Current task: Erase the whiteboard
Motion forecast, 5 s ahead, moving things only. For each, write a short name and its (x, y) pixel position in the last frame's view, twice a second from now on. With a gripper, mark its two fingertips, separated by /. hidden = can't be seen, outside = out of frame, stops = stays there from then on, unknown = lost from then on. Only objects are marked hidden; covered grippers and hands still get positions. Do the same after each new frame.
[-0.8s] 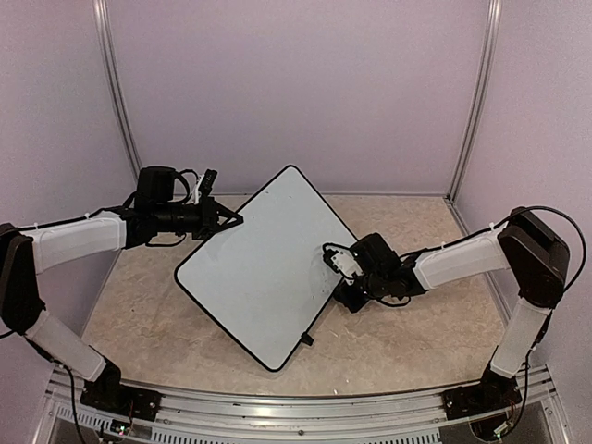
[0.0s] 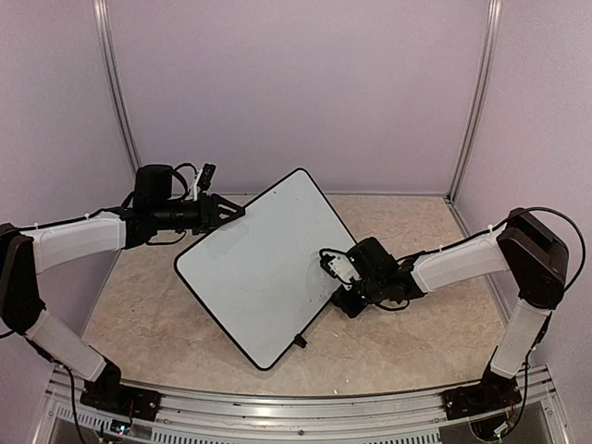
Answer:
black-framed whiteboard: (272, 264) (274, 254) (275, 242) (291, 221) (311, 198) (338, 188) (392, 185) (416, 192) stops
robot's left gripper: (238, 217)/(244, 212) (212, 208)/(227, 195) (192, 198)/(209, 184) stops
robot's right gripper: (334, 302)/(337, 299) (333, 300)/(336, 298) (327, 290)/(330, 288) (321, 274)/(324, 273) (342, 247)/(345, 246) (362, 239)/(365, 240) (401, 240)/(404, 241) (418, 246)/(421, 247) (423, 247)/(431, 251) (422, 249)/(434, 255) (415, 253)/(438, 264)

